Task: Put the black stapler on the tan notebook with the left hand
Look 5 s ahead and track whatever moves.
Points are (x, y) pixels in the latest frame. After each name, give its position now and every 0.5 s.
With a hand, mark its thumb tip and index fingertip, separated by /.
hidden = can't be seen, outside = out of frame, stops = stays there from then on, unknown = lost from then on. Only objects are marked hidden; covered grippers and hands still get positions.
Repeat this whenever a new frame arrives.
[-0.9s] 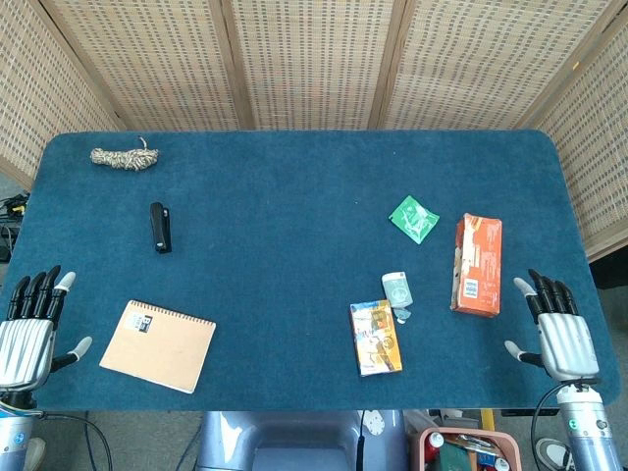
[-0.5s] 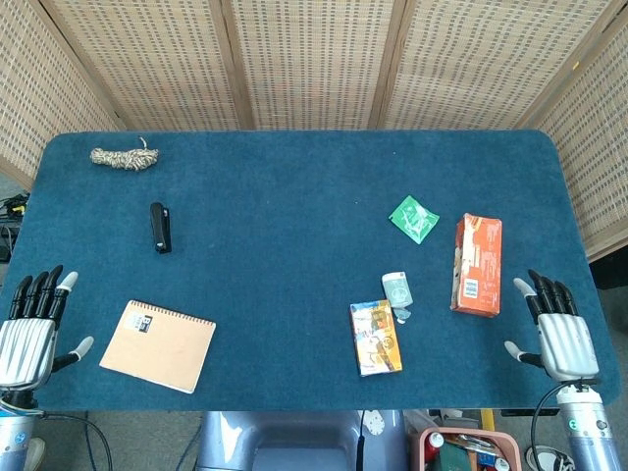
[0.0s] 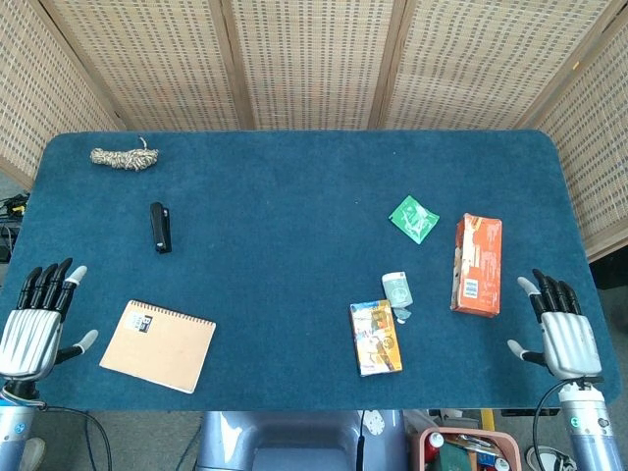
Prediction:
black stapler: (160, 228) (160, 228) (160, 228) (160, 228) (160, 228) (160, 228) (159, 235) (166, 258) (159, 300) (148, 337) (149, 342)
left hand: (95, 332)/(84, 267) (92, 289)/(106, 231) (111, 253)/(141, 207) (135, 252)/(169, 211) (140, 249)/(173, 213) (145, 252)/(177, 222) (148, 249)/(171, 231) (152, 276)/(179, 255) (146, 319)/(174, 296) (138, 354)/(165, 333) (137, 360)/(167, 335)
right hand: (509, 341)/(519, 278) (512, 339)/(523, 278) (522, 336)/(534, 277) (538, 335)/(554, 277) (542, 335)/(560, 277) (540, 335)/(559, 277) (540, 335)/(560, 276) (533, 335)/(551, 275) (524, 338)/(541, 276) (521, 341)/(536, 278) (520, 341)/(536, 278)

